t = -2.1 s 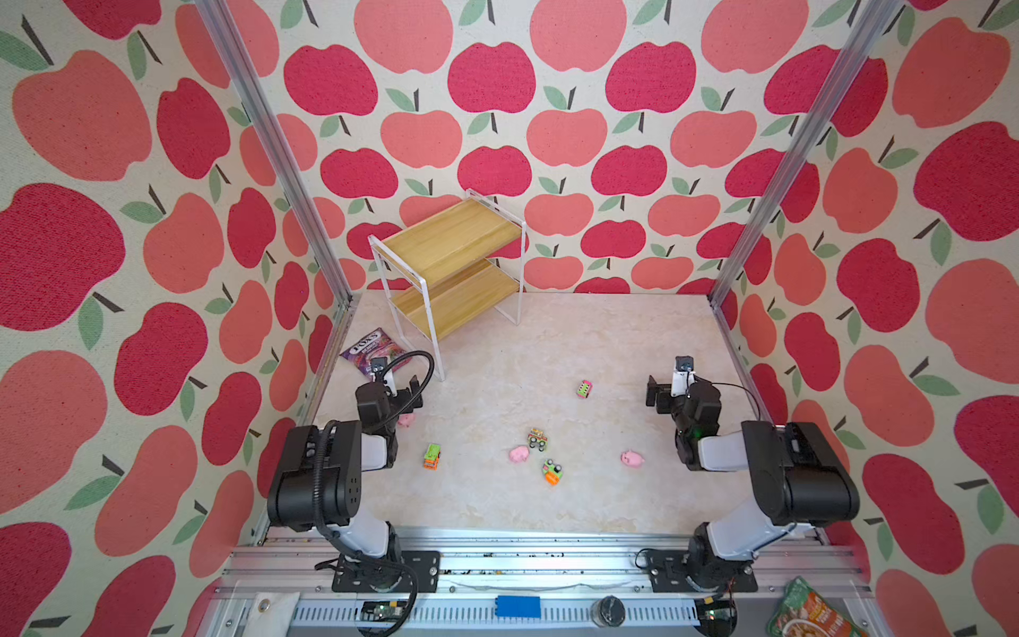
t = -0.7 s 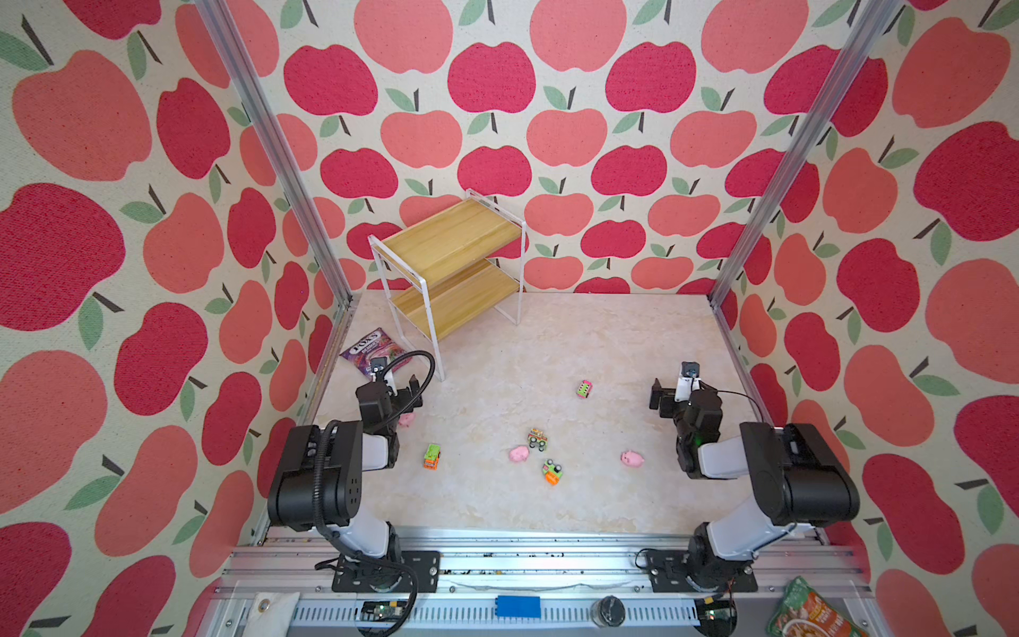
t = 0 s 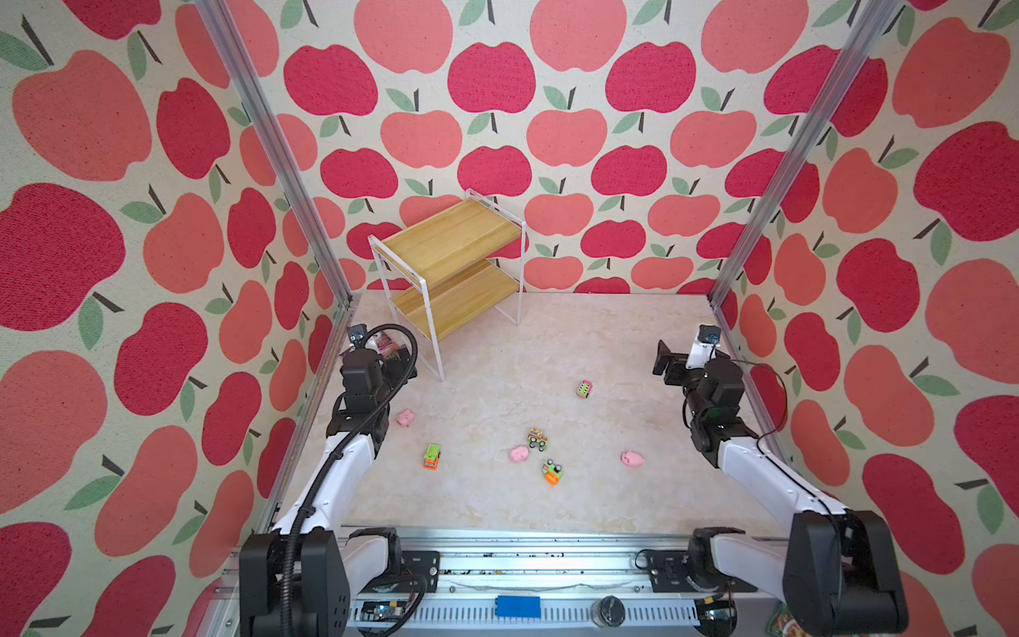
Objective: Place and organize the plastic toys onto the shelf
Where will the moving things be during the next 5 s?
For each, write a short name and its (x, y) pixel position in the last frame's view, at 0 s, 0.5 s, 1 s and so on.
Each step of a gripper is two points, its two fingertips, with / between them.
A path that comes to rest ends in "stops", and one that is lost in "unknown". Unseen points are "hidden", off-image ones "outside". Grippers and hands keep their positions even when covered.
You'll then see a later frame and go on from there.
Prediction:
wooden shelf with white frame: (452, 277) (452, 277) (452, 277) (452, 277) (452, 274) (460, 273) (484, 276) (523, 284) (538, 286) stops
left gripper: (384, 344)/(409, 350) (368, 326)/(377, 341) (373, 295)/(369, 314) (387, 278)/(381, 297) (390, 269)/(385, 283) (397, 265)/(394, 273) (421, 260)/(418, 268) (455, 260)/(455, 273) (461, 262)/(458, 278) (439, 270)/(435, 288) (414, 309)/(417, 325)
right gripper: (661, 341)/(688, 344) (578, 291)/(603, 285) (535, 282)/(557, 271) (523, 274)/(542, 263) (509, 269)/(527, 263) (518, 273)/(530, 270) (543, 285)/(554, 283) (580, 301)/(591, 299) (589, 304)/(608, 301) (594, 313)/(621, 311) (581, 367)/(607, 363)

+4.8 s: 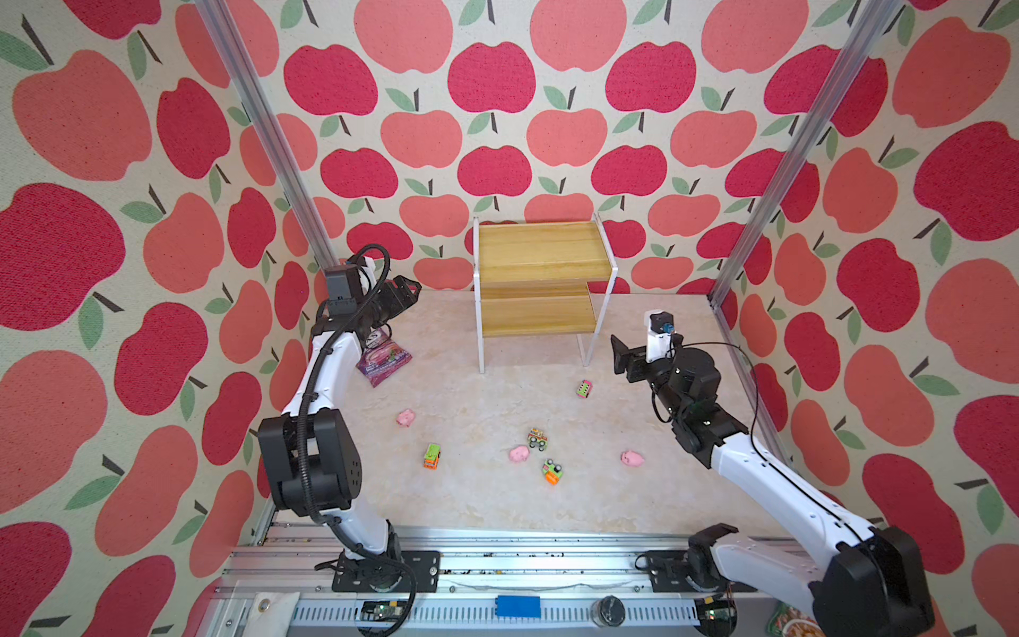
pink toy pig: (404, 417) (404, 417) (404, 418) (404, 421) (404, 424) hidden hidden hidden (565, 436) (565, 436) hidden
left gripper: (417, 282)/(417, 299) (408, 363)/(416, 377) (385, 385)/(376, 418) (374, 393)/(365, 428) (373, 393)/(365, 428) (386, 386)/(375, 421) (464, 402)/(459, 430) (520, 417)/(517, 441) (532, 397)/(529, 421) (515, 387)/(512, 412) (507, 385)/(507, 409)
right gripper: (611, 336)/(640, 338) (521, 430)/(540, 414) (421, 427)/(426, 401) (400, 433)/(403, 410) (401, 430)/(406, 417) (427, 427)/(432, 414) (503, 423)/(511, 413) (557, 429)/(566, 422) (576, 436)/(582, 420) (569, 438)/(577, 421) (554, 446)/(560, 430)

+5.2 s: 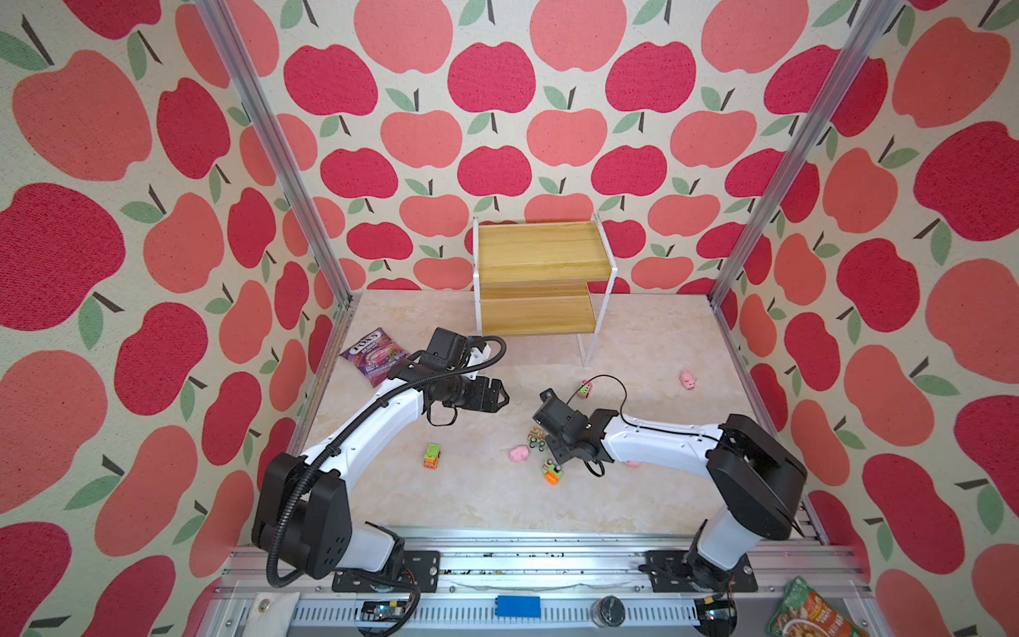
pink toy pig: hidden hidden hidden hidden hidden (509, 397) (492, 416) (481, 430) (483, 428) (488, 421) (489, 420)
left gripper: (505, 384)/(505, 408) (506, 384)/(505, 408) (506, 384)/(505, 408) (506, 383)/(504, 407) (505, 382)/(503, 406) (475, 369)/(476, 391) (451, 363)/(452, 386) (443, 365)/(444, 387) (442, 365)/(444, 388) (458, 375)/(458, 397) (482, 396)/(478, 419)
right gripper: (549, 449)/(554, 433) (584, 436)/(591, 424) (590, 435)/(598, 422) (585, 434)/(593, 421) (575, 432)/(581, 419) (531, 415)/(540, 402) (489, 425)/(497, 410) (479, 440)/(486, 423) (483, 437)/(490, 420) (495, 429)/(504, 411) (517, 418)/(531, 401)

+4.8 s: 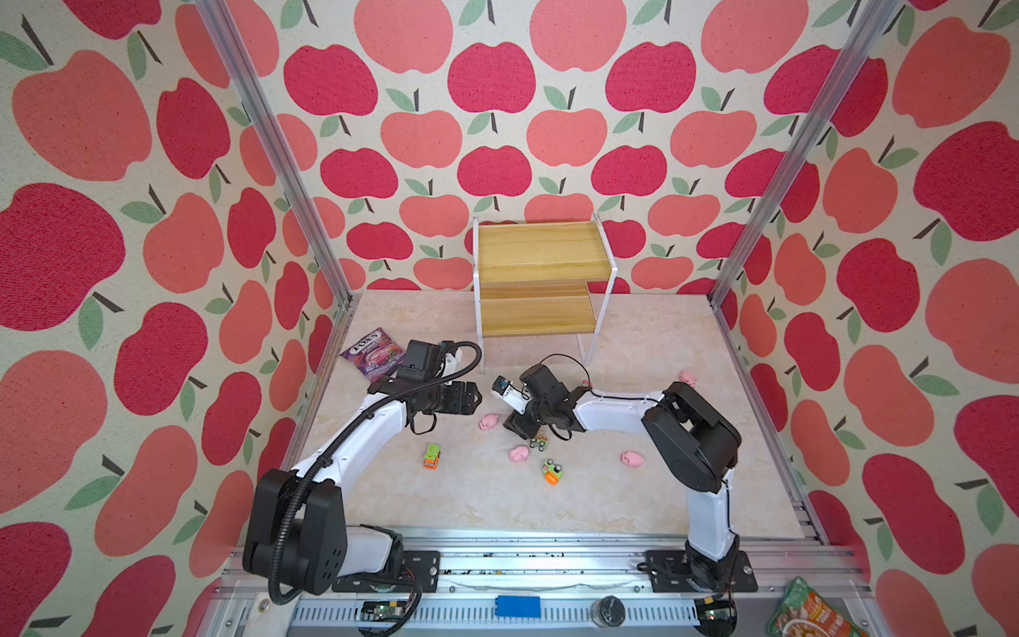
left gripper: (479, 387)/(476, 411) (487, 409)/(481, 432) (495, 414)/(481, 435) (482, 419)/(484, 436) (484, 419)/(486, 433) (488, 416)/(490, 428) (488, 414)/(489, 427) (539, 413)/(536, 424) (592, 421)/(584, 432) stops
right gripper: (503, 425)/(514, 406) (537, 406)/(557, 393) (557, 404)/(581, 392) (560, 408)/(584, 395) (560, 408)/(584, 395) (560, 408)/(584, 395) (566, 408)/(589, 395) (624, 389)/(651, 385) (670, 380)/(697, 379) stops

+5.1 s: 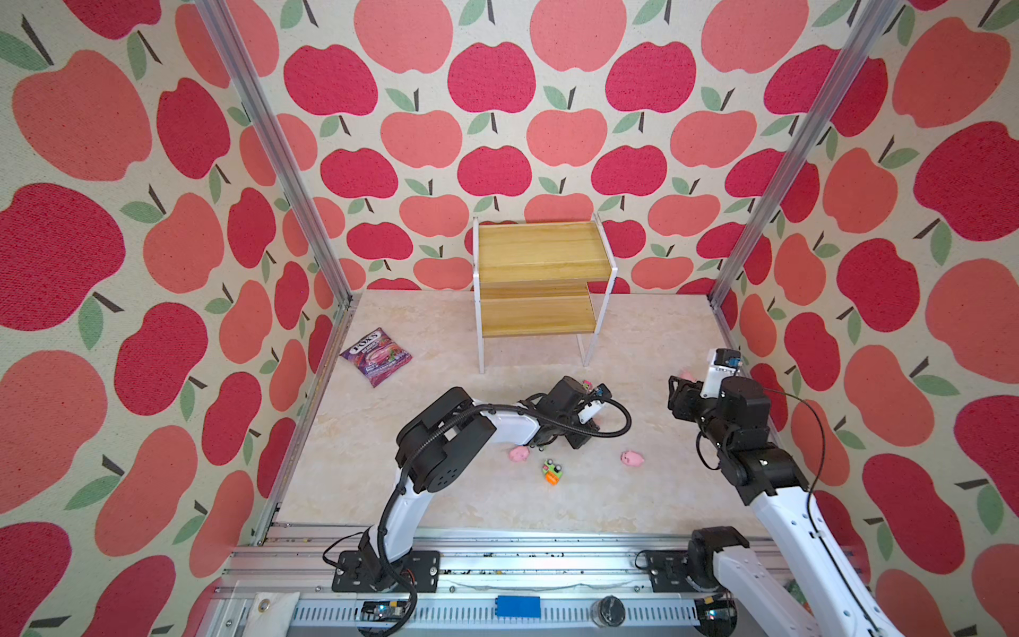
pink toy pig: hidden (608, 416) (608, 416) (608, 416) (595, 387) hidden hidden hidden hidden hidden (500, 314)
left gripper: (597, 425)/(588, 438) (610, 409)/(607, 430) (603, 408)/(603, 428) (605, 409)/(605, 425) (591, 382)/(597, 394) (534, 344)/(545, 350) (515, 317)/(527, 321) (504, 311)/(518, 314) (494, 311)/(508, 312) (488, 335)/(507, 342) (483, 360)/(505, 372)
right gripper: (670, 377)/(697, 377) (670, 377)/(697, 377) (670, 377)/(697, 377) (670, 379)/(697, 379) (668, 380)/(695, 380) (652, 378)/(679, 378) (615, 383)/(642, 377) (606, 384)/(633, 377) (605, 384)/(632, 377) (616, 390)/(643, 385) (628, 397)/(655, 393)

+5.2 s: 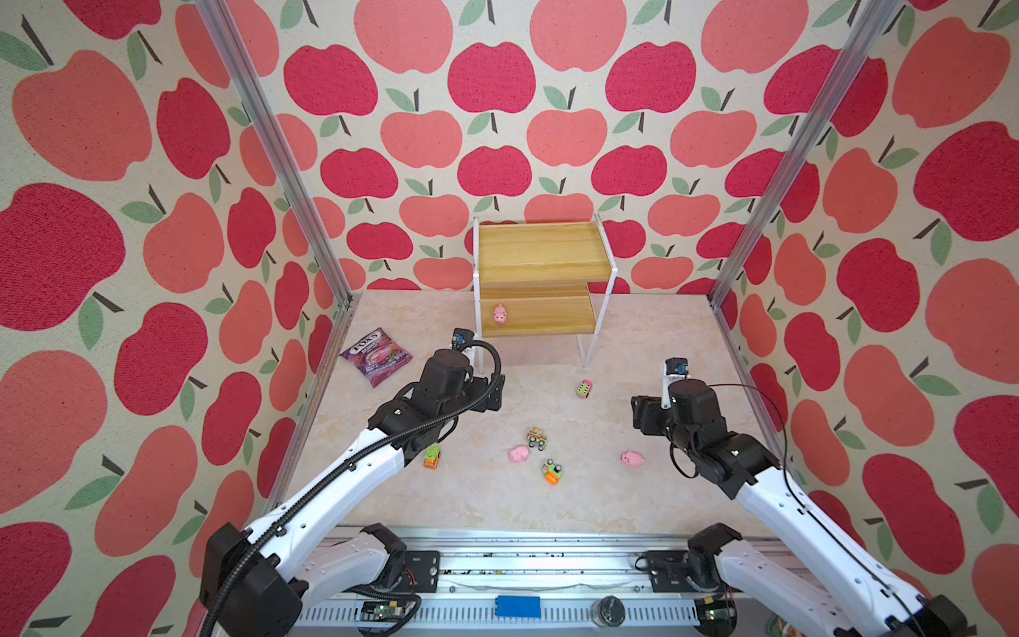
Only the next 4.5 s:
left gripper: (481, 369)/(505, 384) (469, 382)/(476, 404) (485, 391)/(484, 418) stops
right gripper: (632, 400)/(659, 397) (635, 431)/(653, 417) (630, 444)/(648, 443) (621, 445)/(640, 463) (614, 443)/(631, 459) (613, 436)/(628, 447) (611, 441)/(629, 446) (607, 446)/(626, 451) (601, 438)/(615, 443) (564, 426)/(575, 432)

